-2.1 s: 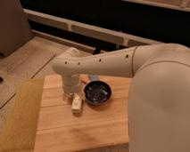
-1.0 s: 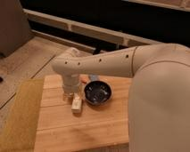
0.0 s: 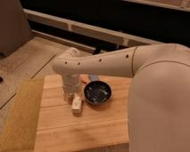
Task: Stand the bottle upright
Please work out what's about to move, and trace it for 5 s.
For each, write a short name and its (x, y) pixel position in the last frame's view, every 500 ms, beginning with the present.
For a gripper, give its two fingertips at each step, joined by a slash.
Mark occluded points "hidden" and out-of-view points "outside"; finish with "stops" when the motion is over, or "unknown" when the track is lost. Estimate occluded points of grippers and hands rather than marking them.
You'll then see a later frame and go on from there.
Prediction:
robot's right gripper: (67, 100)/(84, 98) (66, 99)/(83, 97) (68, 95)/(84, 95) (73, 91)/(88, 91) stops

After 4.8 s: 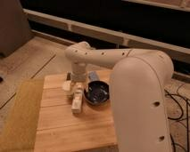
robot's right gripper: (72, 91)/(87, 91) (73, 90)/(88, 89) (76, 85)/(90, 84) (75, 84)/(89, 83) (81, 84)/(84, 83) (81, 84)/(87, 83) (75, 83)/(90, 81) (71, 81)/(87, 79) (73, 82)/(88, 80) (74, 83)/(89, 81) (72, 84)/(87, 80)

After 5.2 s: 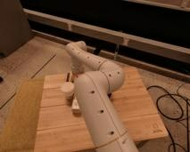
white labeled bottle: (77, 100) (77, 100) (77, 100) (77, 100) (77, 100) (78, 100) (79, 100) (82, 100) (83, 92) (82, 88) (82, 85)
black bowl: (98, 93) (98, 93) (98, 93) (99, 93) (100, 94) hidden hidden hidden (101, 95) (102, 95) (103, 95)
robot's right gripper: (71, 84)/(86, 81) (70, 84)/(84, 81) (70, 85)/(84, 83) (73, 86)/(87, 84) (73, 89)/(88, 87) (73, 90)/(88, 88) (76, 91)/(85, 90) (81, 89)/(82, 89) (81, 78)/(82, 78) (80, 74)/(81, 74) (79, 70)/(80, 69)

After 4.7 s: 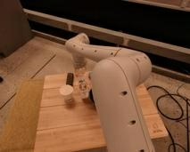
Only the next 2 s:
white labeled bottle: (83, 87) (81, 84) (79, 81) (77, 78) (75, 76)
robot's right gripper: (80, 72)/(81, 72) (77, 69)/(78, 69) (72, 70)/(73, 70) (69, 67)/(70, 67) (69, 66)/(70, 65)

